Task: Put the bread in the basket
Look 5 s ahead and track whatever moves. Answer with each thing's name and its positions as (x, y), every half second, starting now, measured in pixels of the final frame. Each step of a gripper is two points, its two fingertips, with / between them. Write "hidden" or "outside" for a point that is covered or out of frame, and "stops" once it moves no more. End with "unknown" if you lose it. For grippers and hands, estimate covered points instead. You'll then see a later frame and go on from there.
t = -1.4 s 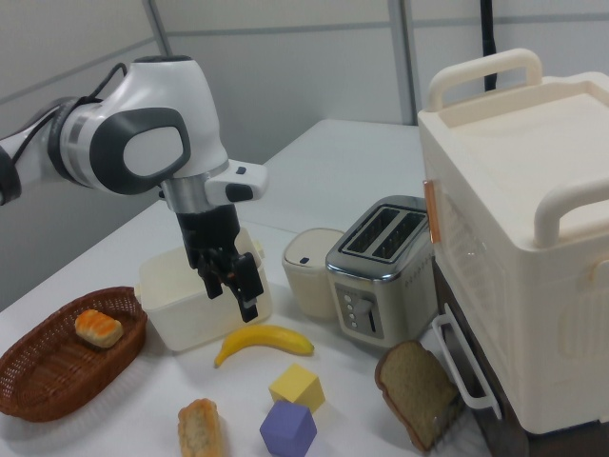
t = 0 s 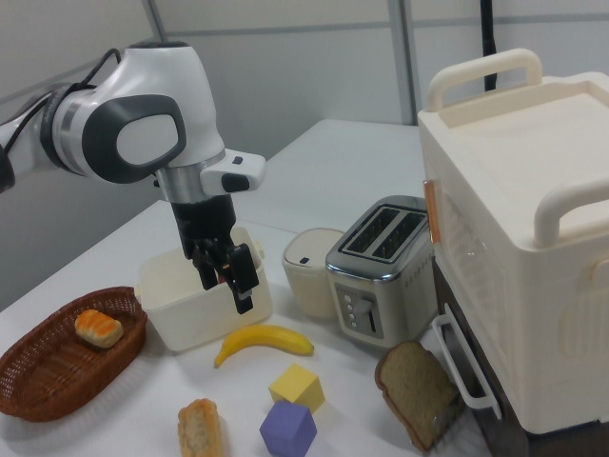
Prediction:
long ridged bread: (201, 442) (201, 442) (201, 442) (201, 442) (201, 442) (201, 442) (200, 426) (148, 368) (84, 333) (63, 364) (60, 363)
gripper: (245, 310)/(214, 288) (245, 312)/(208, 294) (251, 335)/(196, 332) (229, 364)/(173, 369) (238, 400)/(185, 411) (222, 427)/(171, 440) (215, 438)/(193, 445) (176, 345)/(156, 346) (90, 334)/(70, 331) (85, 332)/(58, 327) (129, 295)/(104, 287)

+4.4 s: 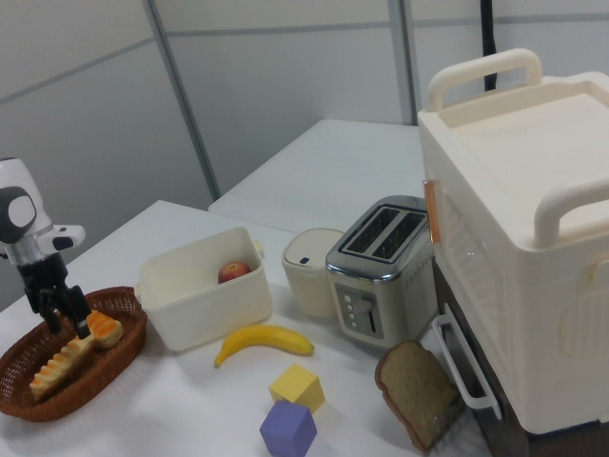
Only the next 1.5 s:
gripper: (85, 335)/(58, 330) (121, 300)/(97, 292) (198, 299)/(165, 286) (224, 314)/(190, 297)

